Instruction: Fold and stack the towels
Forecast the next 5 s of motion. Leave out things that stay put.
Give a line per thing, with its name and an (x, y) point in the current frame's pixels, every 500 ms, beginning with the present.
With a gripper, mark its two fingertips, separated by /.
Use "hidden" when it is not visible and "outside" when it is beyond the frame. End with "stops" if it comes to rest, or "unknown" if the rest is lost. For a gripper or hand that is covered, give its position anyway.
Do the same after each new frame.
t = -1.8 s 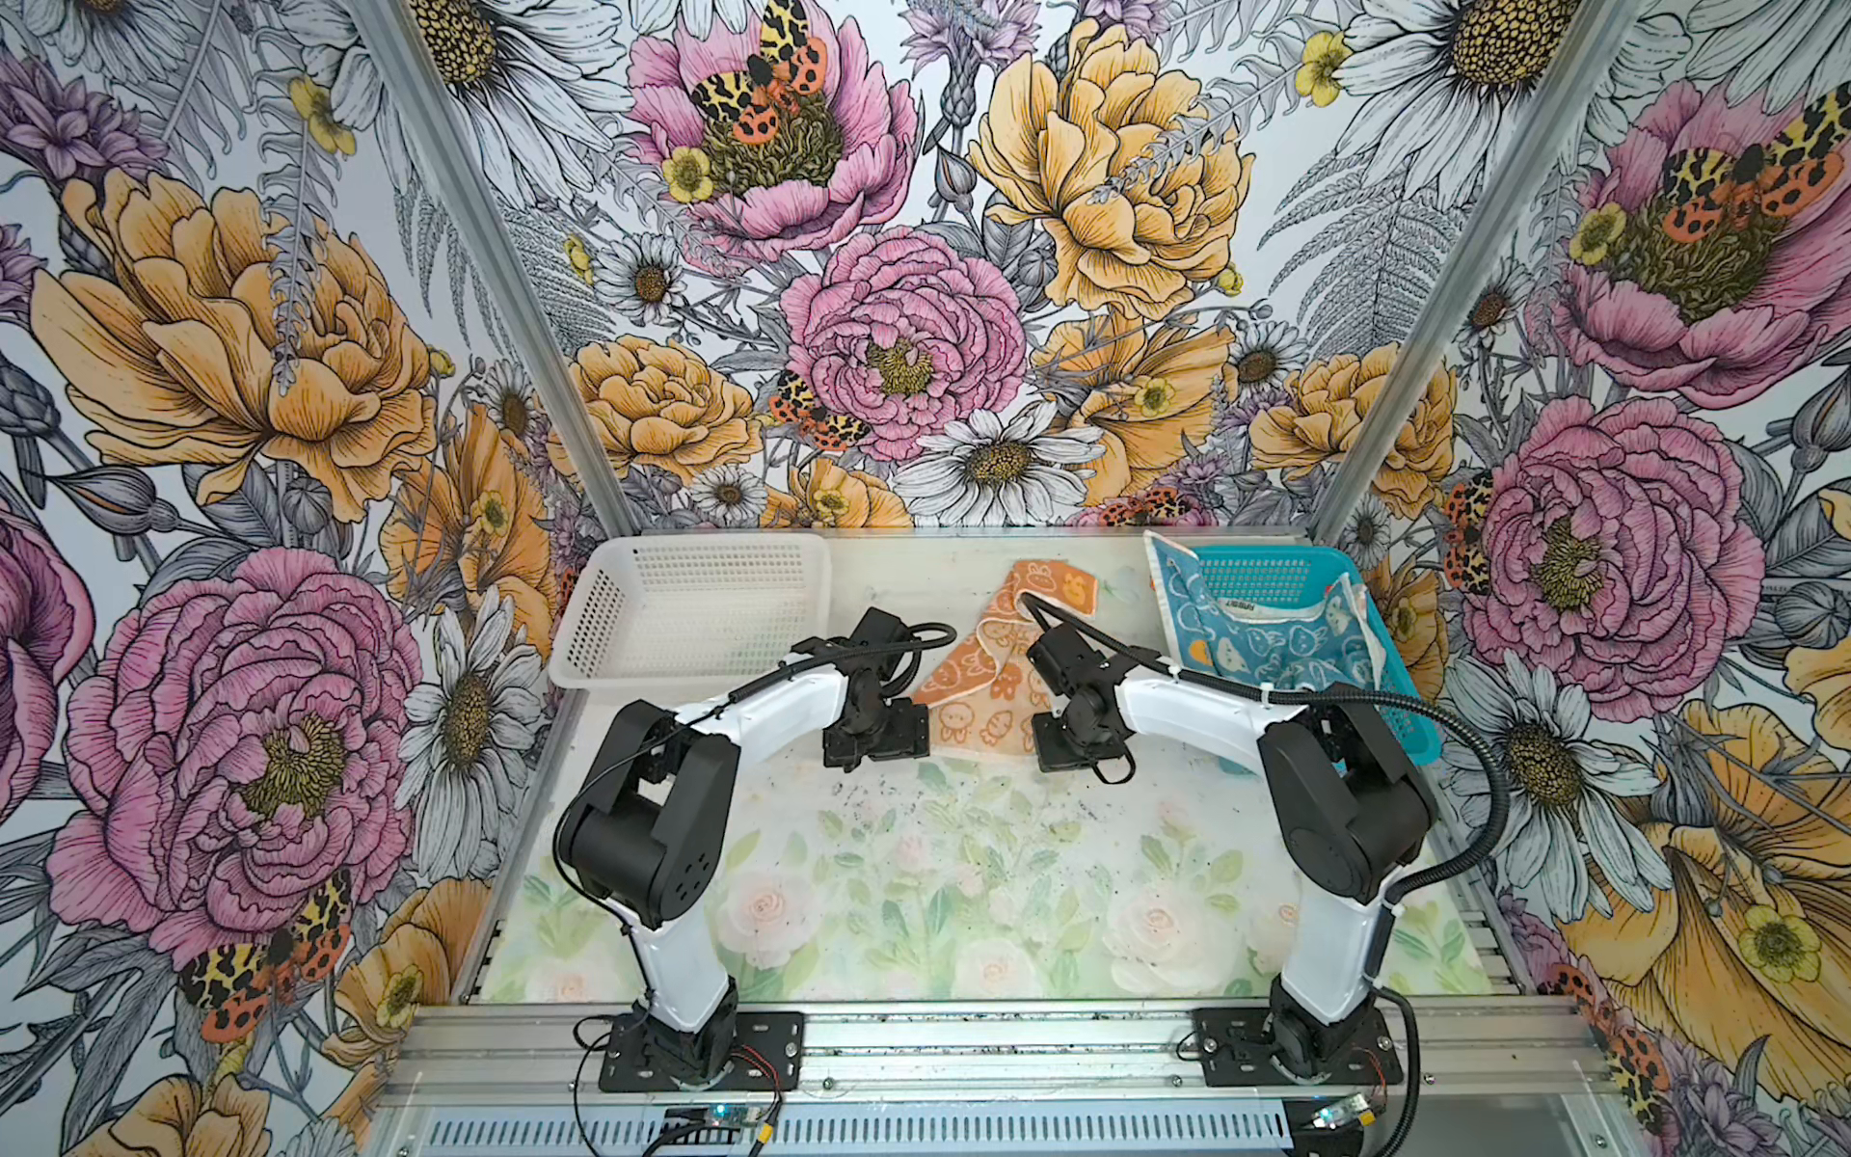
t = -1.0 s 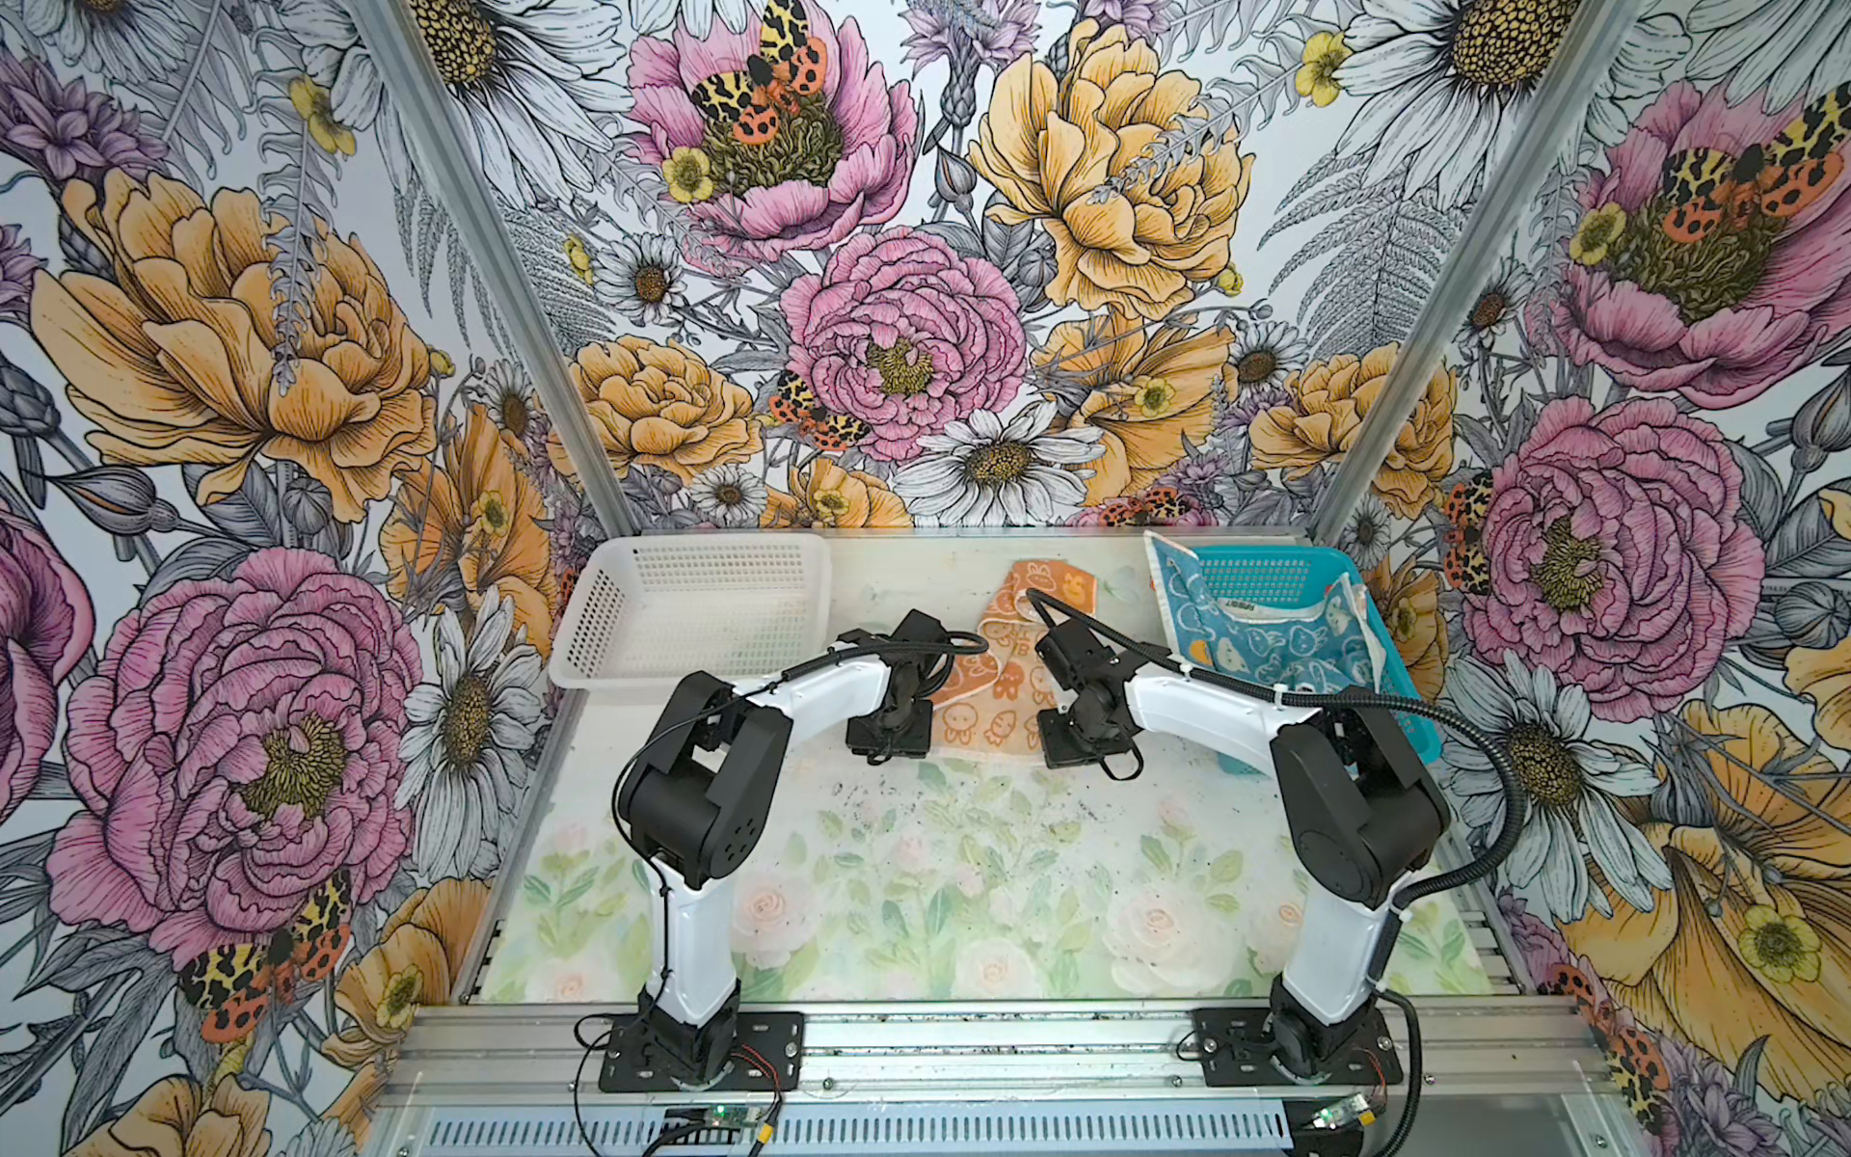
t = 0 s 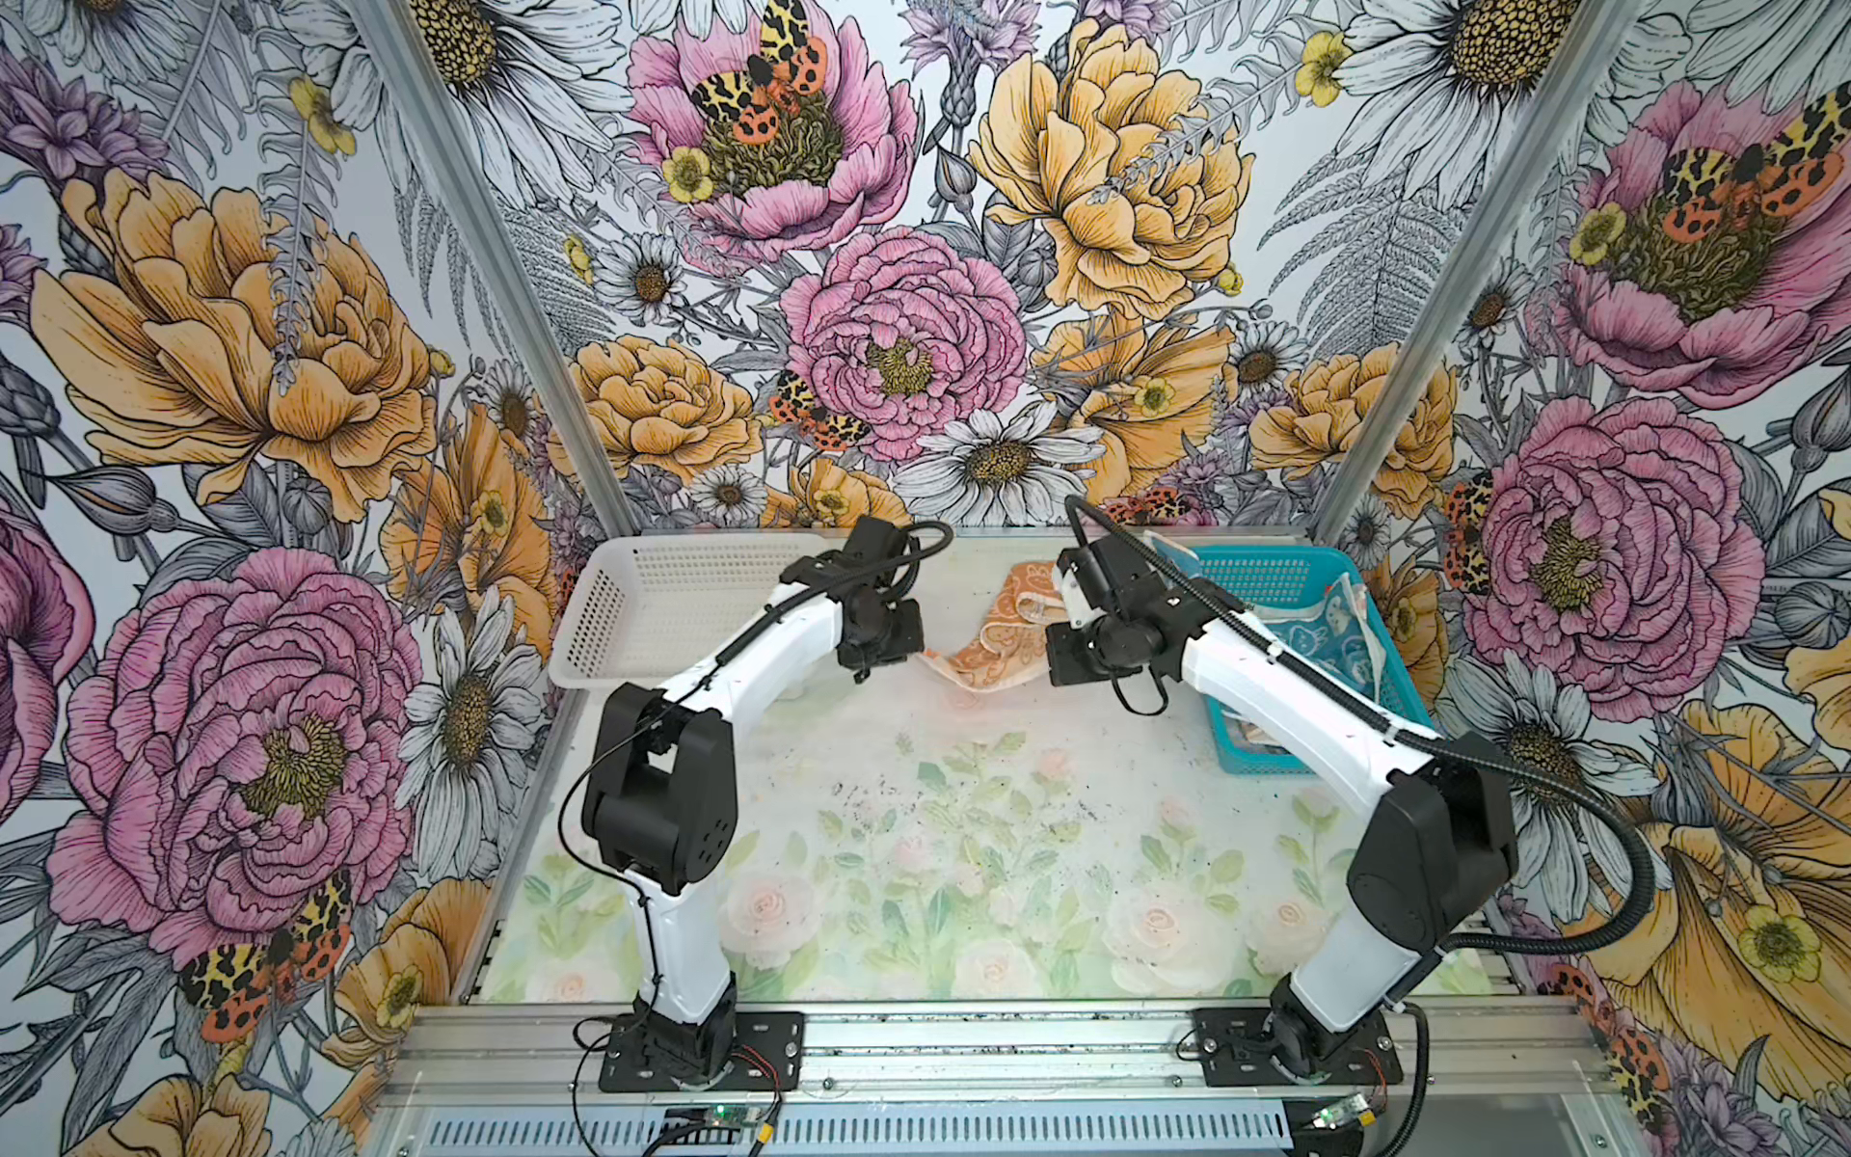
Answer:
orange rabbit-print towel: (1009, 633) (1008, 558) (1005, 575) (1007, 614) (998, 648) (995, 673) (996, 688) (998, 694) (998, 702) stops
robot's left gripper: (903, 649)/(905, 649) (878, 424)/(881, 423) (867, 434)/(869, 433) (877, 450)/(879, 448) (912, 525)/(913, 523) (907, 624)/(908, 623) (901, 676)/(903, 675) (906, 749)/(908, 748) (904, 726)/(906, 725) (903, 751)/(906, 751) (902, 766)/(904, 765)
robot's right gripper: (1058, 659)/(1060, 658) (1138, 426)/(1140, 426) (1191, 463)/(1193, 463) (1133, 447)/(1135, 447) (1088, 518)/(1090, 519) (1082, 649)/(1084, 649) (1087, 680)/(1089, 680) (1088, 750)/(1089, 750) (1089, 736)/(1091, 737) (1089, 775)/(1091, 775) (1084, 780)/(1086, 780)

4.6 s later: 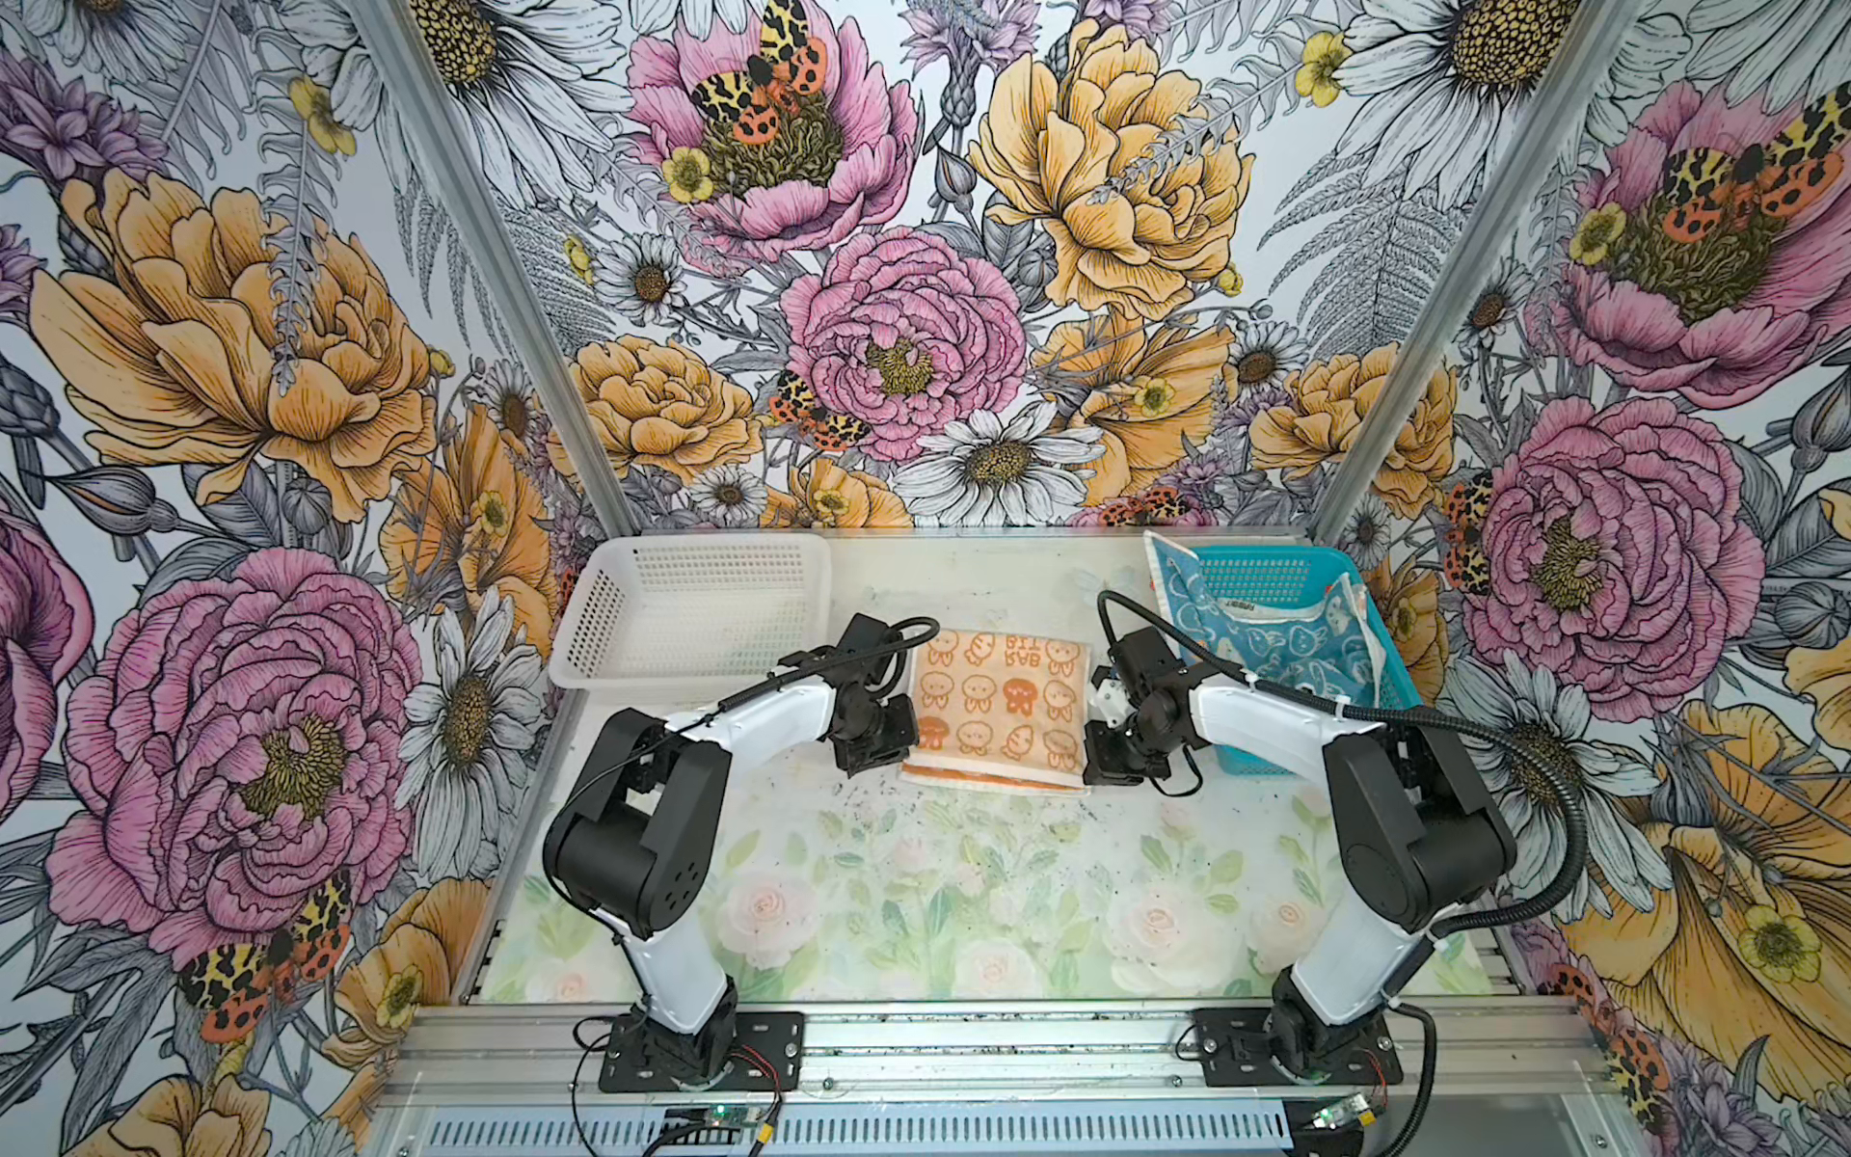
robot's left gripper: (904, 756)/(906, 755) (900, 761)/(902, 760) (901, 748)/(903, 747) (900, 773)/(902, 773) (897, 677)/(961, 654) (924, 649)/(976, 619) (924, 656)/(975, 625) (918, 630)/(969, 600) (915, 634)/(967, 606) (906, 641)/(961, 616) (899, 645)/(936, 634)
robot's right gripper: (1088, 779)/(1090, 779) (1084, 776)/(1085, 776) (1085, 768)/(1087, 768) (1079, 790)/(1086, 791) (1048, 696)/(1111, 703) (1022, 640)/(1076, 657) (1032, 631)/(1084, 648) (1053, 631)/(1102, 636) (1069, 649)/(1091, 650) (1075, 648)/(1077, 648) (1068, 632)/(1070, 632)

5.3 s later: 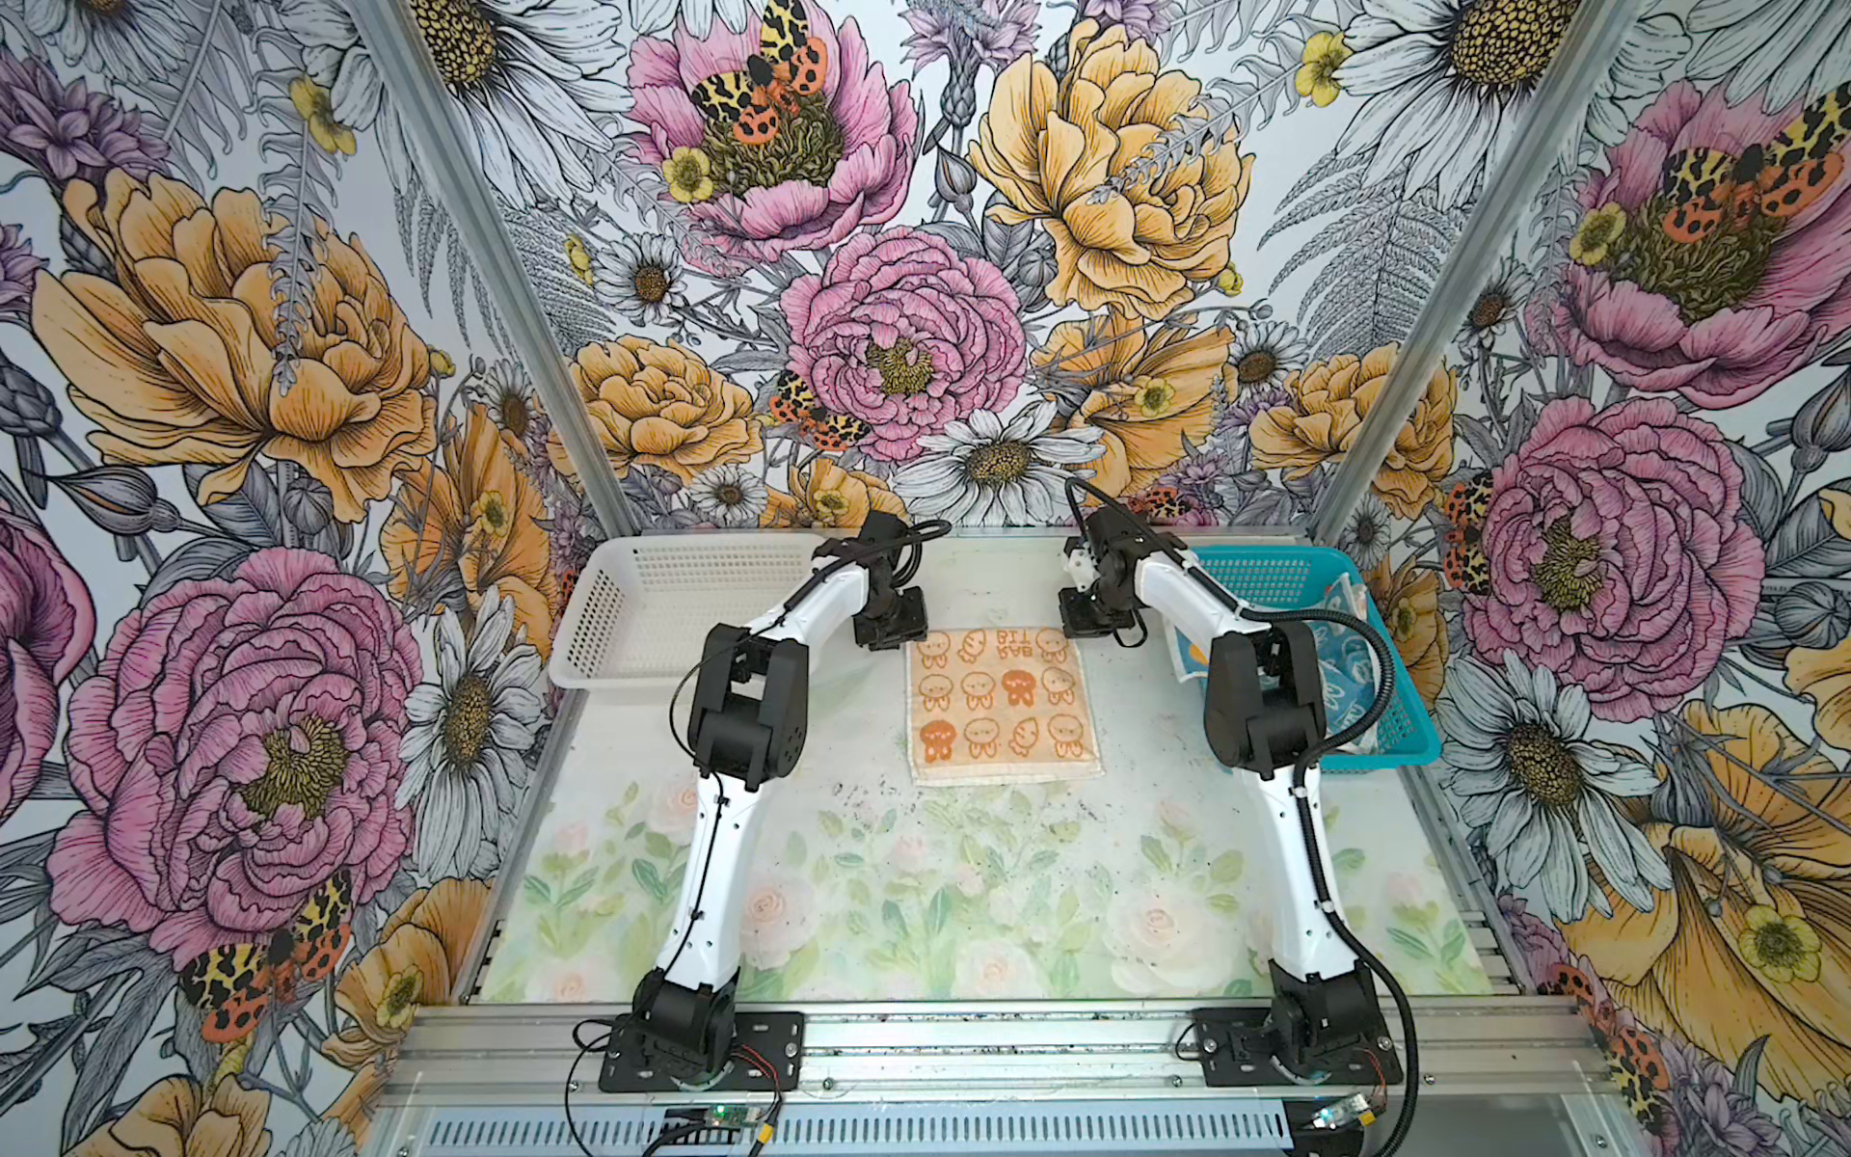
robot's left gripper: (901, 644)/(925, 637) (901, 641)/(920, 636) (913, 640)/(916, 639) (915, 623)/(917, 623) (908, 610)/(909, 610) (903, 651)/(904, 651) (903, 712)/(904, 712) (901, 702)/(903, 702) (900, 739)/(902, 739) (903, 695)/(967, 677) (917, 758)/(971, 725)
robot's right gripper: (1068, 632)/(1070, 632) (1067, 633)/(1068, 633) (1067, 633)/(1068, 633) (1067, 633)/(1068, 633) (1076, 623)/(1078, 622) (1079, 680)/(1080, 680) (1087, 730)/(1088, 730) (1090, 720)/(1091, 719) (1081, 762)/(1089, 761) (1039, 732)/(1090, 734) (1011, 755)/(1062, 767)

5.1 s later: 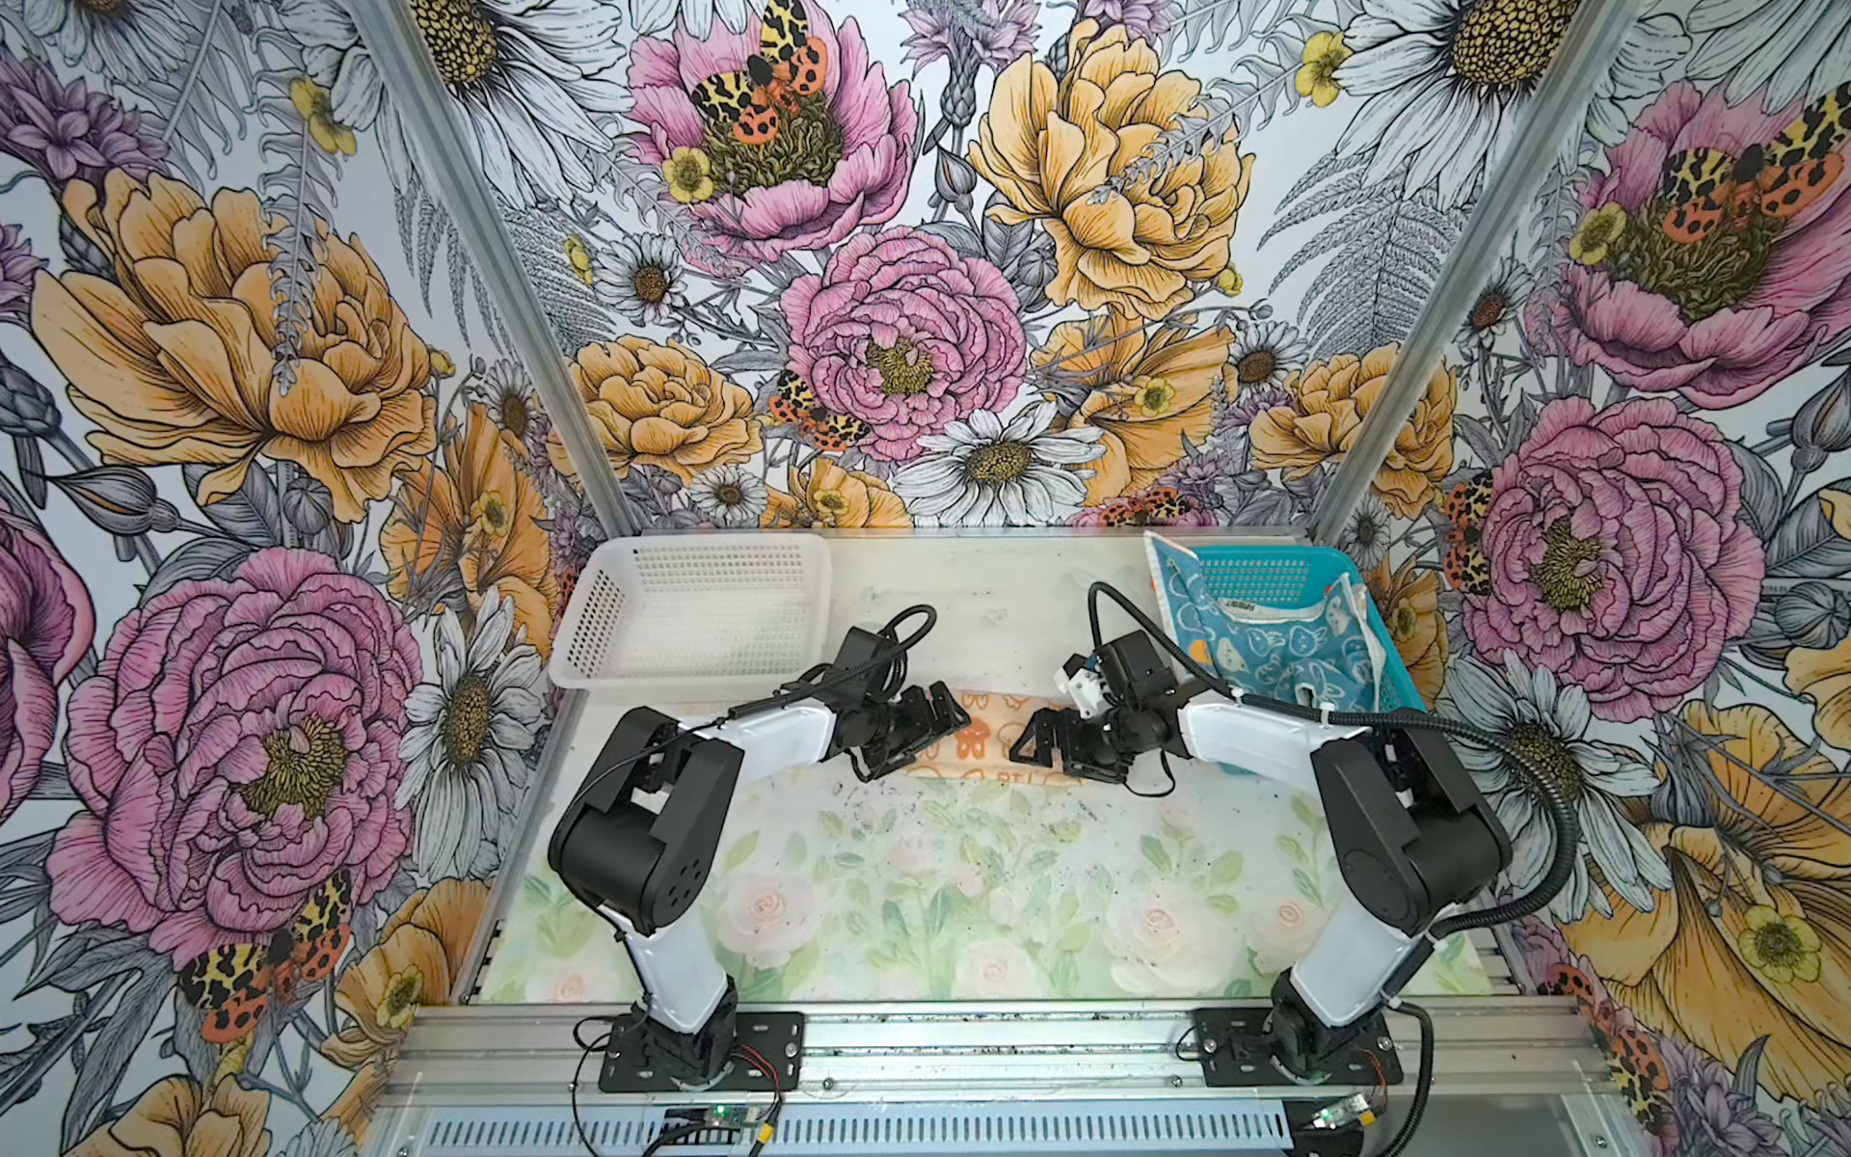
robot's left gripper: (915, 755)/(967, 722) (911, 741)/(964, 708) (928, 722)/(978, 685) (928, 741)/(976, 705) (929, 740)/(977, 704) (929, 740)/(977, 703) (933, 734)/(980, 699) (932, 734)/(981, 699) (897, 703)/(956, 677) (902, 744)/(951, 732) (929, 740)/(933, 739)
robot's right gripper: (1014, 756)/(1065, 768) (1026, 722)/(1078, 738) (1008, 692)/(1058, 712) (1033, 658)/(1080, 682) (1011, 696)/(1059, 717) (1034, 665)/(1075, 692) (1033, 659)/(1075, 683) (1029, 729)/(1072, 754) (1046, 708)/(1097, 726) (1048, 729)/(1104, 744) (1032, 725)/(1086, 739)

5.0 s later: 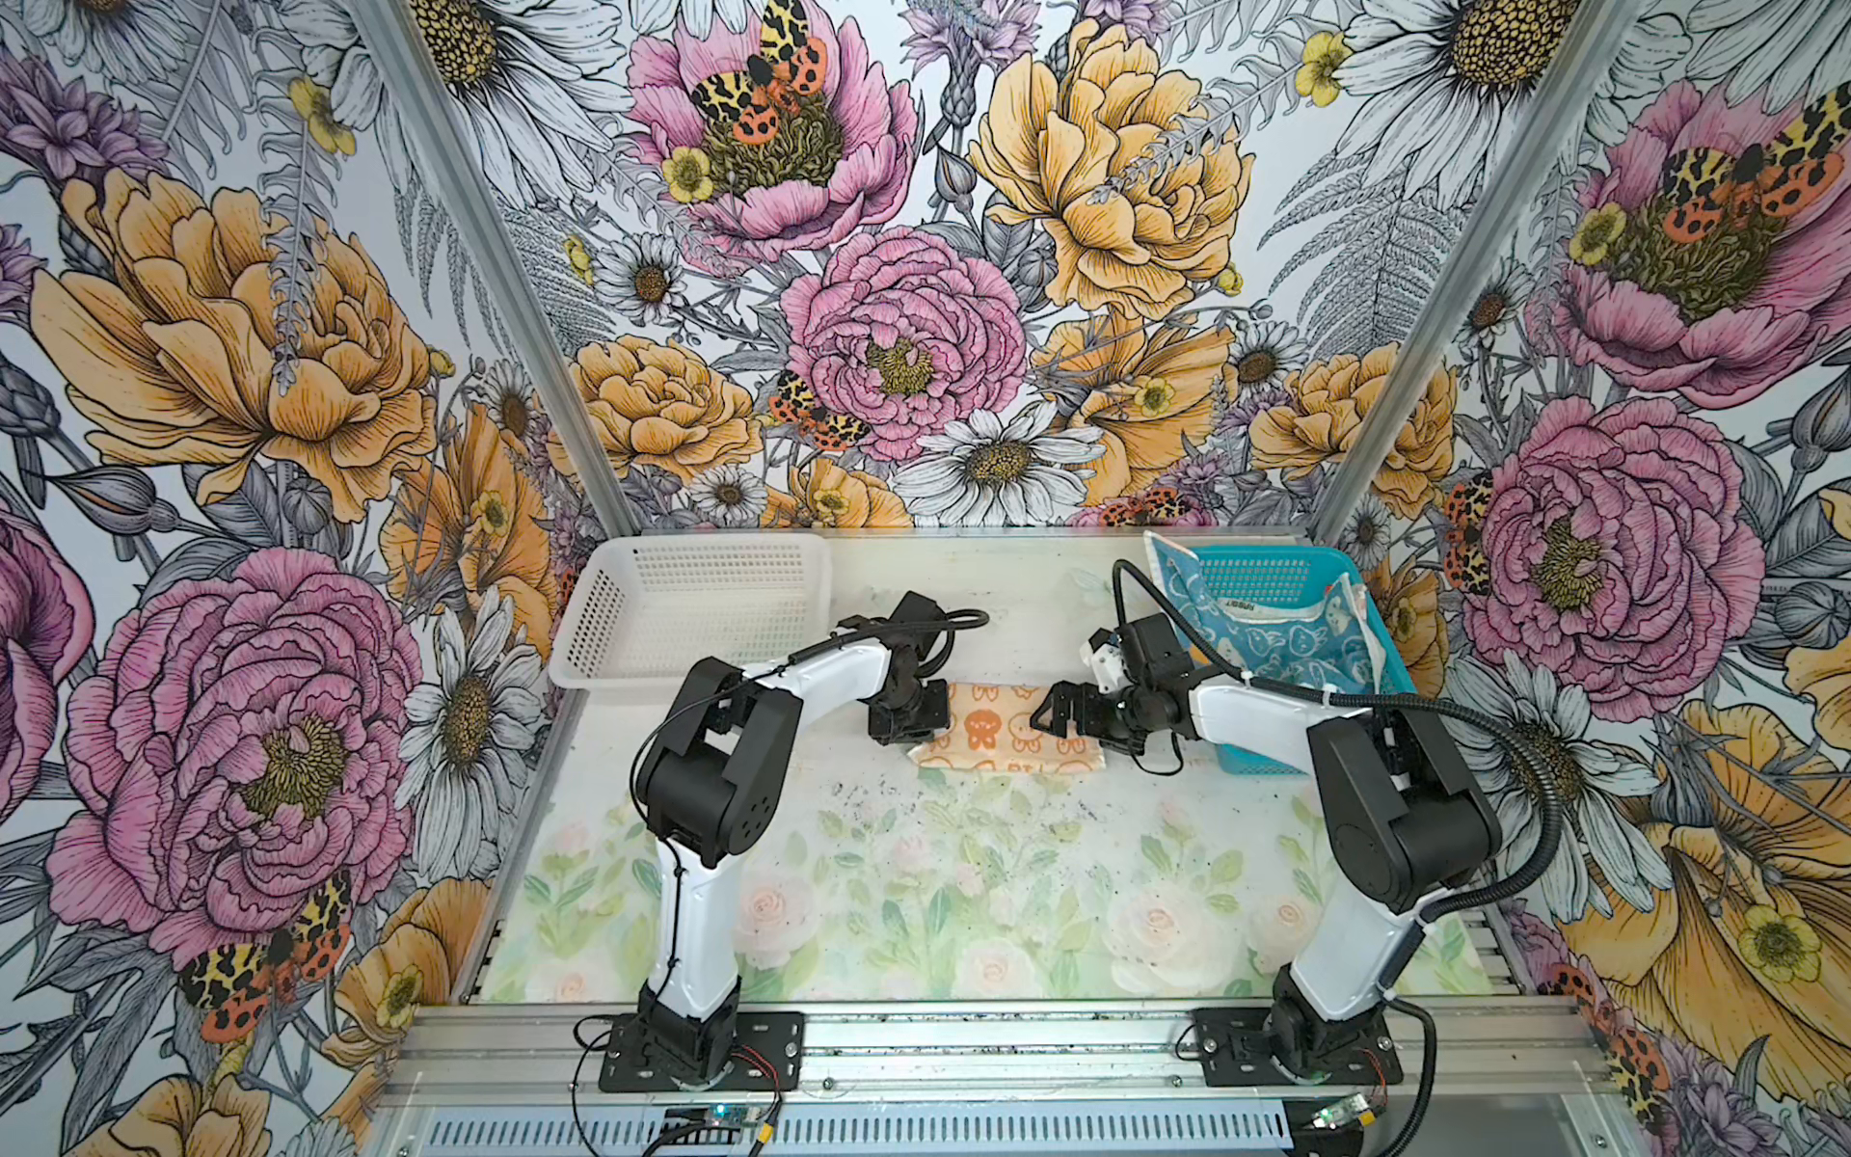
orange rabbit-print towel: (1004, 729) (949, 691) (850, 608) (807, 610) (787, 613) (791, 621) (835, 627) (868, 603) (854, 587) (849, 594) (830, 602)
white plastic basket: (694, 610) (694, 610) (694, 610) (694, 610) (674, 610) (669, 609) (706, 609) (759, 610) stops
robot's left gripper: (929, 740)/(932, 739) (879, 670)/(882, 670) (803, 572)/(806, 573) (730, 591)/(733, 591) (698, 606)/(701, 606) (722, 617)/(725, 618) (812, 624)/(815, 624) (833, 596)/(836, 596) (814, 572)/(817, 572) (790, 608)/(792, 608) (759, 623)/(762, 623)
robot's right gripper: (1031, 724)/(1084, 738) (1021, 710)/(1073, 724) (1003, 670)/(1052, 685) (976, 651)/(1024, 661) (925, 625)/(972, 626) (921, 621)/(969, 626) (953, 627)/(1002, 638) (958, 630)/(1009, 639) (871, 637)/(927, 636) stops

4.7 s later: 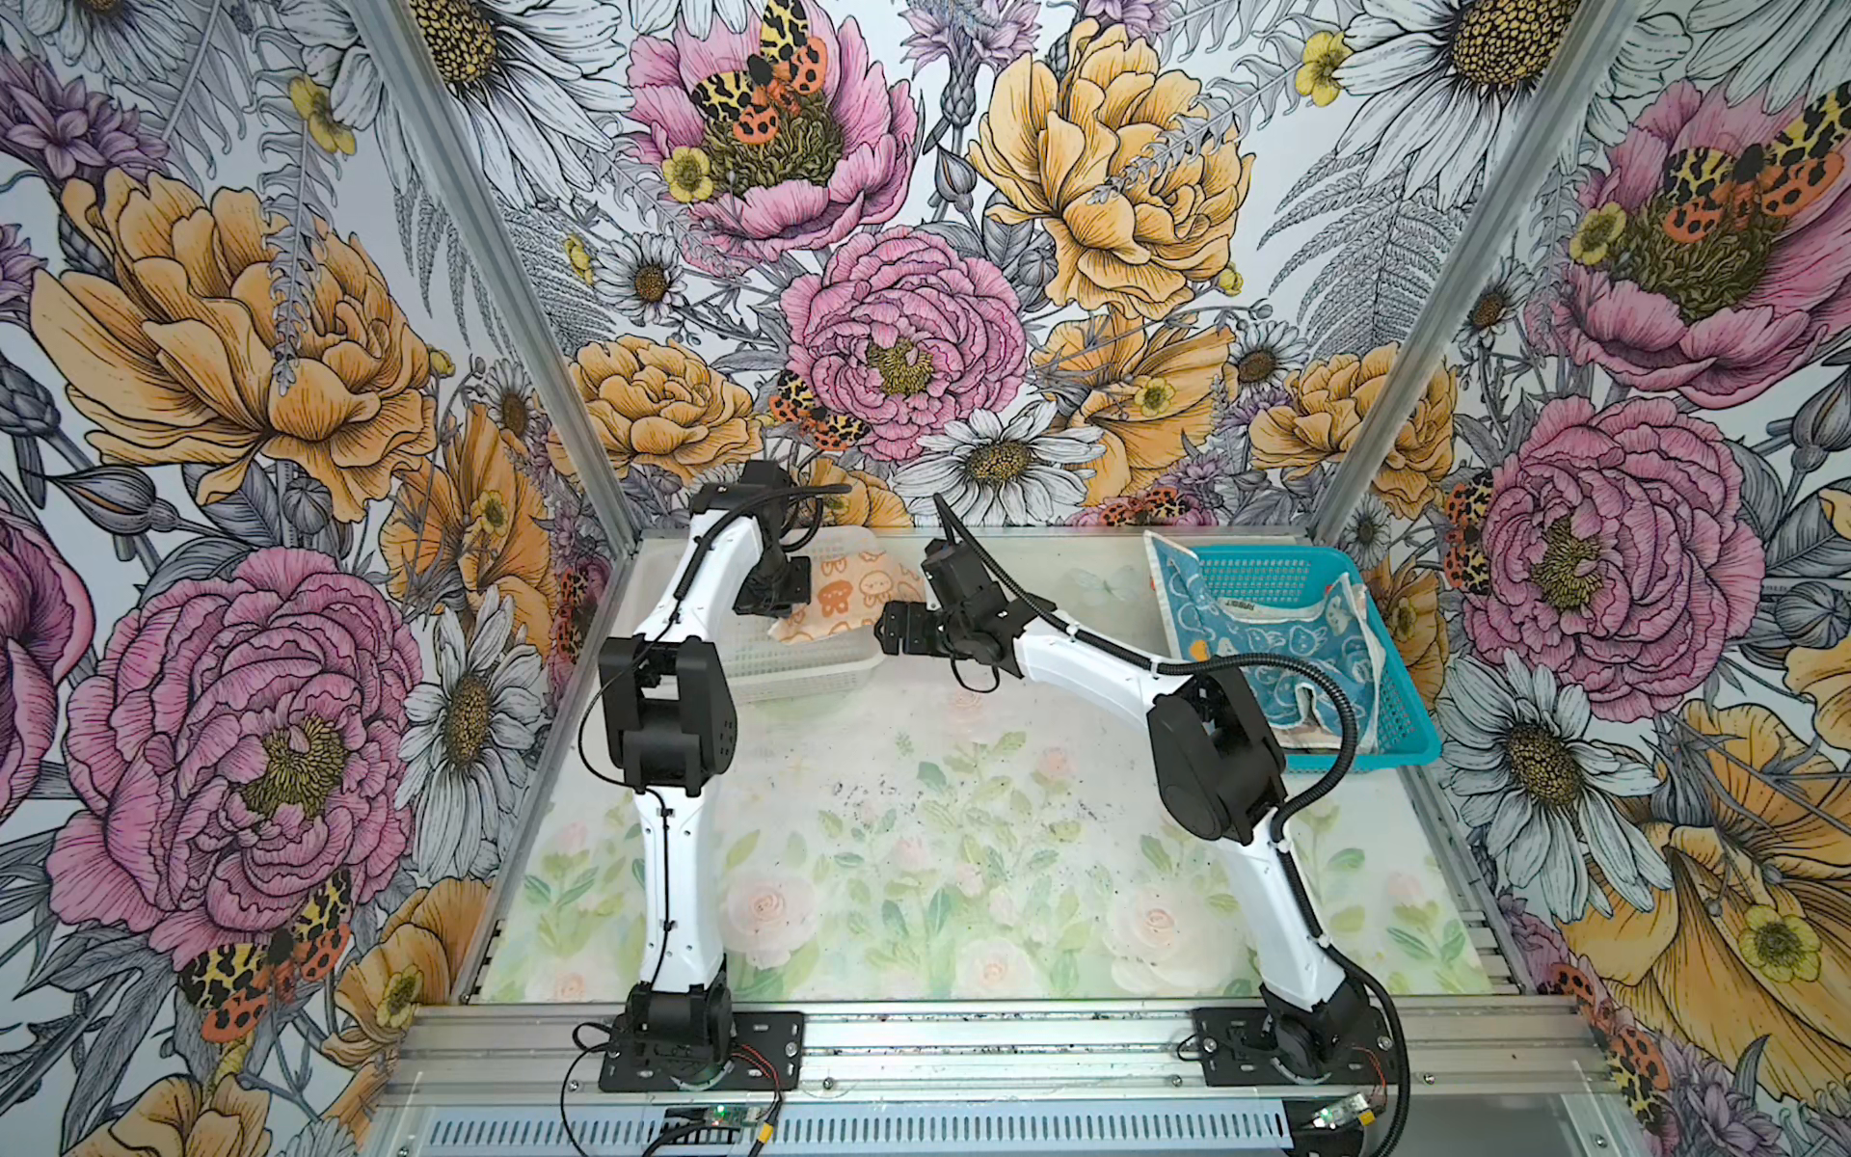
orange rabbit-print towel: (847, 596) (821, 605) (796, 626) (781, 639) (781, 638) (778, 636) (755, 641) (743, 642) stops
blue patterned towel: (1267, 648) (1267, 648) (1267, 648) (1267, 648) (1267, 648) (1267, 648) (1267, 648) (1267, 648) (1267, 648) (1241, 638) (1206, 625)
robot's left gripper: (783, 615)/(785, 615) (749, 624)/(752, 624) (723, 647)/(725, 648) (703, 655)/(705, 655) (696, 613)/(764, 620) (871, 549)/(940, 556) (886, 611)/(950, 618) (869, 596)/(933, 605) (975, 558)/(1037, 592) (994, 539)/(1054, 577) (982, 545)/(1046, 577)
robot's right gripper: (877, 629)/(933, 632) (879, 628)/(935, 633) (879, 629)/(935, 633) (879, 629)/(935, 634) (885, 618)/(944, 619) (1085, 522)/(1147, 542) (1122, 573)/(1184, 597) (1134, 579)/(1196, 603) (1182, 588)/(1241, 617) (1193, 584)/(1207, 591) (1179, 573)/(1181, 574)

